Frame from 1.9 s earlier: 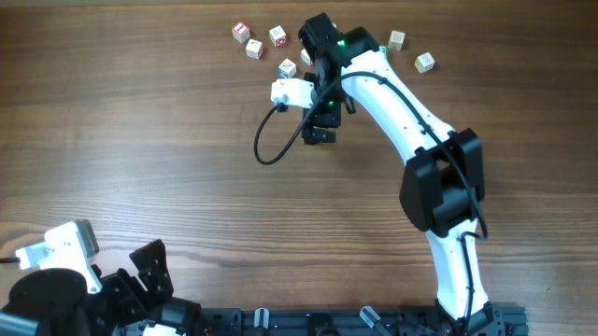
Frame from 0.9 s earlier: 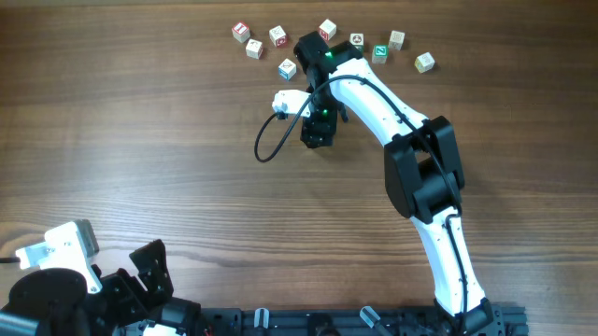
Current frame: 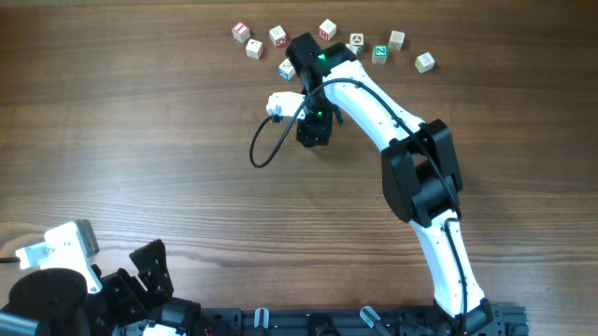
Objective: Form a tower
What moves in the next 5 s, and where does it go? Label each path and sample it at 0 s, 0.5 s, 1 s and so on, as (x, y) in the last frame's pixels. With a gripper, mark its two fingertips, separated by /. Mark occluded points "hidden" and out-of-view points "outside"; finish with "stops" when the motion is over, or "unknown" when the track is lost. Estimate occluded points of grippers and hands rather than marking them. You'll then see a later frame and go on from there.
right gripper: (309, 140)/(311, 117) (309, 141)/(311, 116) (301, 133)/(320, 119) (291, 123)/(331, 122) (284, 116)/(338, 126) (290, 124)/(329, 129) (297, 132)/(321, 133) (288, 133)/(331, 133) (289, 133)/(328, 136) (294, 133)/(324, 135) (299, 133)/(319, 134)

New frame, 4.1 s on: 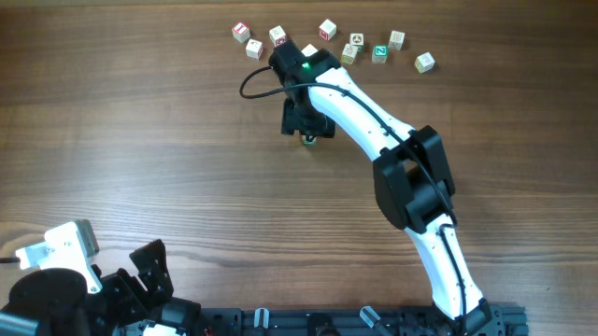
right gripper: (290, 133)/(327, 136) (295, 133)/(323, 135) (300, 133)/(319, 133) (300, 133)/(319, 133) (292, 134)/(328, 134) (291, 117)/(349, 119) (322, 111)/(387, 115) (366, 109)/(437, 111) (461, 121)/(541, 106) (468, 136)/(539, 126) (453, 153)/(510, 151)

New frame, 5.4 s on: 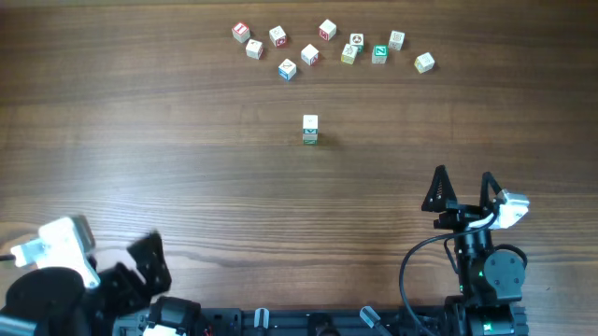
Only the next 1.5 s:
left gripper: (81, 223)/(155, 234) (123, 191)/(179, 179) (153, 179)/(205, 174) (155, 178)/(207, 175)

